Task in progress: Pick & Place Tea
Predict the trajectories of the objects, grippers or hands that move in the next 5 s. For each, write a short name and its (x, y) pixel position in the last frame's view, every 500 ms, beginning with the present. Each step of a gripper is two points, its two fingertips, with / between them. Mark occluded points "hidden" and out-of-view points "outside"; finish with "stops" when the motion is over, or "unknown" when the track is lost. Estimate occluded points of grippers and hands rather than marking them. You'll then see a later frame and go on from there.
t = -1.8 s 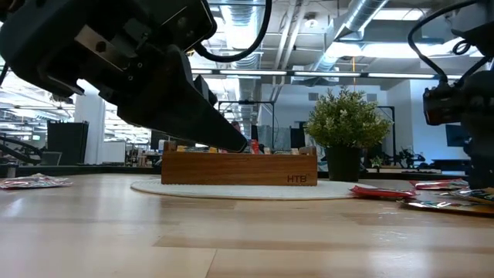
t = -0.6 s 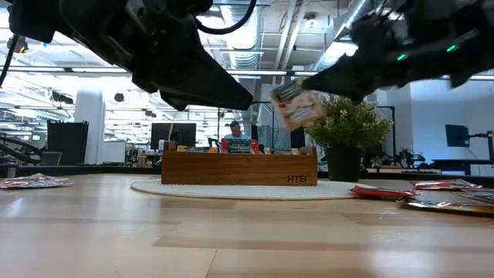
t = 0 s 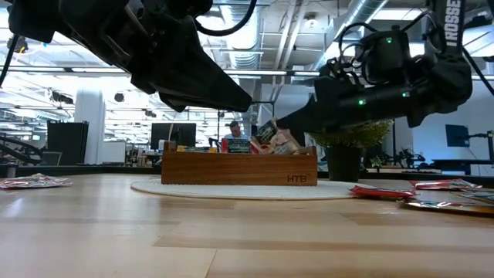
beige tea packet: (276, 142) (283, 151) (281, 165) stops
robot's left gripper: (249, 104)/(249, 102) (247, 107)/(248, 104) (247, 107)/(247, 105) (244, 108)/(244, 106) (240, 112)/(240, 110) (237, 117)/(237, 116) stops
robot's right gripper: (277, 126)/(277, 126) (284, 127)/(286, 128) (304, 115)/(304, 115) outside/(462, 123) outside/(475, 177) outside/(473, 188) outside/(477, 196) outside/(492, 200) (469, 157)/(469, 157) (481, 152)/(457, 175) outside

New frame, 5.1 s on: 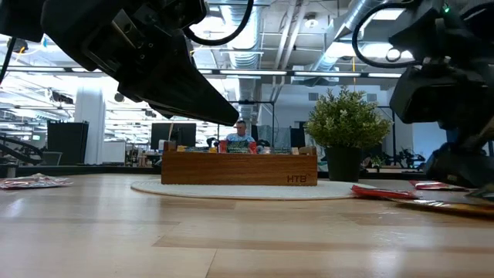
beige tea packet: (489, 195) (492, 200) (397, 123) (300, 123) (280, 139) (280, 153) (279, 165) stops
red strawberry tea packet: (34, 181) (34, 181) (34, 181) (34, 181) (34, 181) (34, 181) (34, 181) (34, 181) (34, 181) (93, 189) (140, 195)
yellow and red tea packet: (447, 208) (438, 206) stops
robot's left gripper: (236, 119)/(236, 118) (235, 121)/(235, 120) (233, 124)/(233, 123) (232, 126)/(232, 125) (232, 126)/(232, 125) (232, 126)/(232, 124) (230, 124)/(231, 123) (113, 112)/(109, 114) (32, 149)/(3, 161) (43, 182)/(43, 182) (169, 146)/(166, 145)
robot's right gripper: outside outside (438, 102)/(437, 102) (291, 98)/(291, 98) (290, 135)/(290, 135) (299, 105)/(305, 102) (351, 80)/(344, 88) (347, 129)/(339, 128) (347, 129)/(338, 130) (342, 131)/(334, 131) (342, 130)/(335, 131)

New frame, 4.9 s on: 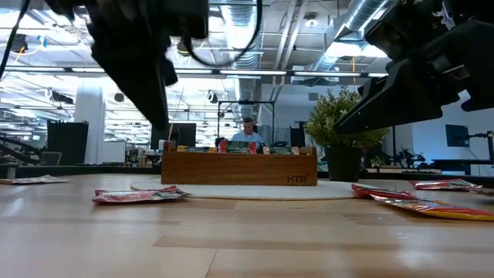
red strawberry tea packet: (140, 195) (140, 195) (181, 203) (181, 204) (184, 204) (193, 200) (206, 189) (219, 179) (223, 187) (223, 195) (220, 196)
robot's left gripper: (166, 133)/(164, 131) (196, 183)/(177, 194) (242, 182)/(242, 185) (193, 186)/(192, 187) (178, 193)/(176, 199) (166, 213)/(166, 214) (193, 142)/(193, 142) (212, 99)/(212, 99) (213, 98)/(213, 98) (190, 197)/(190, 197) (210, 206)/(210, 206)
robot's right gripper: (342, 130)/(335, 132) (342, 130)/(335, 131) (342, 130)/(335, 132) (343, 131)/(335, 132) (345, 132)/(337, 134) (345, 132)/(337, 134) (344, 130)/(336, 132) (323, 103)/(312, 118) (251, 147)/(250, 151) (246, 172)/(251, 182) (252, 178)/(255, 185)

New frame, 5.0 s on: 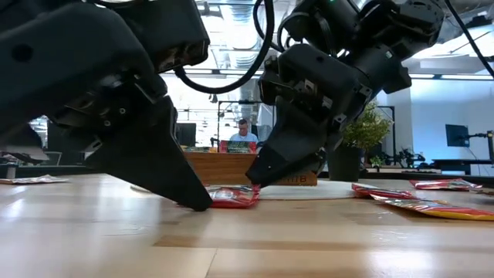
red strawberry tea packet: (220, 196) (224, 196) (222, 195) (230, 193) (237, 189) (238, 178) (239, 169) (240, 154) (243, 128) (243, 134) (240, 153)
robot's left gripper: (210, 206)/(210, 206) (218, 203)/(218, 203) (220, 202)/(220, 202) (228, 183)/(228, 183) (228, 173)/(228, 173) (226, 207)/(226, 207) (224, 212)/(224, 212) (227, 205)/(227, 205) (167, 140)/(168, 144) (153, 137)/(154, 141) (154, 137)/(155, 140)
robot's right gripper: (252, 178)/(255, 185) (255, 182)/(256, 184) (252, 179)/(255, 187) (254, 181)/(254, 181) (266, 159)/(268, 163) (271, 173)/(275, 183) (253, 153)/(254, 161) (246, 149)/(246, 150) (254, 98)/(254, 98) (247, 132)/(247, 132) (247, 133)/(247, 132)

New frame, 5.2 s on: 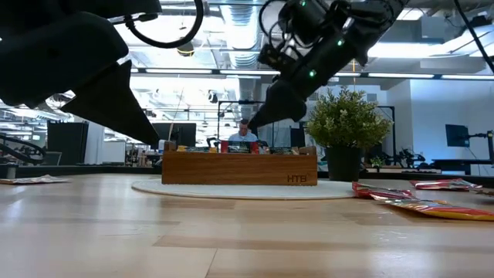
beige tea packet: (491, 192) (491, 192) (491, 192) (491, 192) (473, 195) (458, 197) (458, 196) (453, 182) (405, 132) (334, 85) (326, 89)
robot's left gripper: (154, 136)/(155, 140) (151, 136)/(153, 139) (158, 134)/(160, 137) (167, 132)/(168, 134) (168, 131)/(170, 133) (169, 131)/(170, 133) (169, 130)/(171, 132) (171, 128)/(173, 130) (210, 88)/(214, 88) (288, 52)/(303, 45) (311, 74)/(321, 66)
robot's right gripper: (249, 126)/(251, 123) (313, 74)/(309, 75) (466, 125)/(448, 125) outside/(492, 195) outside/(457, 204) (435, 161)/(415, 166) outside/(459, 191) outside/(472, 195) (405, 116)/(403, 116) (338, 99)/(338, 99) (338, 94)/(338, 93)

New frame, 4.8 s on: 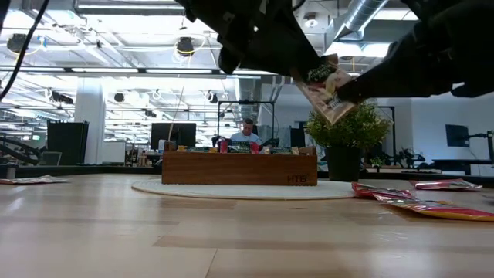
beige tea packet: (327, 89) (325, 89) (316, 103) (301, 125) (287, 147) (280, 162) stops
red tea packet: hidden hidden hidden hidden hidden hidden hidden hidden (144, 208) (273, 217) (357, 220)
robot's left gripper: (304, 73)/(316, 65) (319, 79)/(320, 78) (297, 91)/(297, 91) (278, 123)/(278, 123) (278, 139)/(278, 140) (273, 105)/(276, 112) (181, 63)/(181, 66) outside outside (168, 78)/(168, 77) (249, 149)/(248, 149)
robot's right gripper: (338, 95)/(338, 94) (338, 94)/(338, 94) (364, 105)/(364, 104) (367, 124)/(367, 120) (366, 124)/(366, 120) (366, 124)/(366, 120) (374, 126)/(372, 124) (370, 121)/(369, 120) (364, 121)/(364, 119) (364, 121)/(362, 124) (397, 130)/(382, 153)

